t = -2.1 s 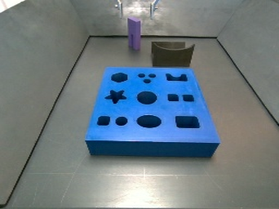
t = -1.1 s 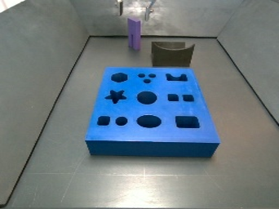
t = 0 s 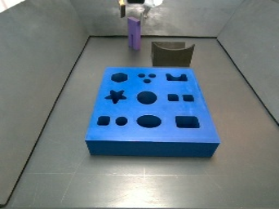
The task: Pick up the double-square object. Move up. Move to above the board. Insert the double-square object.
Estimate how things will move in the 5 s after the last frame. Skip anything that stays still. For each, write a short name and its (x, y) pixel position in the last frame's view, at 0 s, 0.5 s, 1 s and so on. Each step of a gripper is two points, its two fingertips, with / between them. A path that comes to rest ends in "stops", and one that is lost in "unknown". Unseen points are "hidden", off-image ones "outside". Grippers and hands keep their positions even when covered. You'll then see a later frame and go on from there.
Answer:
purple double-square peg: (134, 33) (134, 33) (134, 33) (133, 32) (133, 33) (133, 33) (133, 27) hidden hidden hidden hidden
gripper: (143, 26)/(125, 19) (141, 32)/(127, 24) (140, 41)/(127, 32) (137, 38)/(131, 34) (137, 38)/(131, 34) (137, 39)/(131, 35) (137, 32)/(131, 28) (142, 12)/(135, 9) outside outside outside

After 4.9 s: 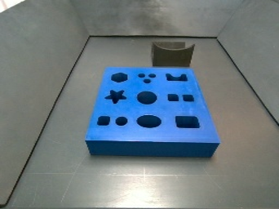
purple double-square peg: hidden hidden hidden hidden hidden hidden (175, 1) (180, 7) (183, 21) (182, 48) (180, 67)
gripper: outside outside outside outside outside outside outside (194, 10)/(170, 12) (196, 28)/(173, 29) (192, 57)/(172, 57) (188, 80)/(169, 80)

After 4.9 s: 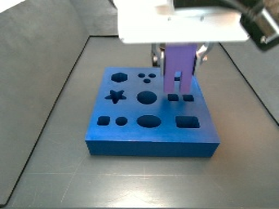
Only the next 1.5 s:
purple double-square peg: (180, 66) (184, 72) (187, 73) (171, 87)
blue shape board: (150, 109) (150, 109) (150, 109) (139, 111)
gripper: (188, 76)/(169, 77) (192, 80)/(174, 81) (194, 82)/(175, 83) (180, 97)/(162, 98)

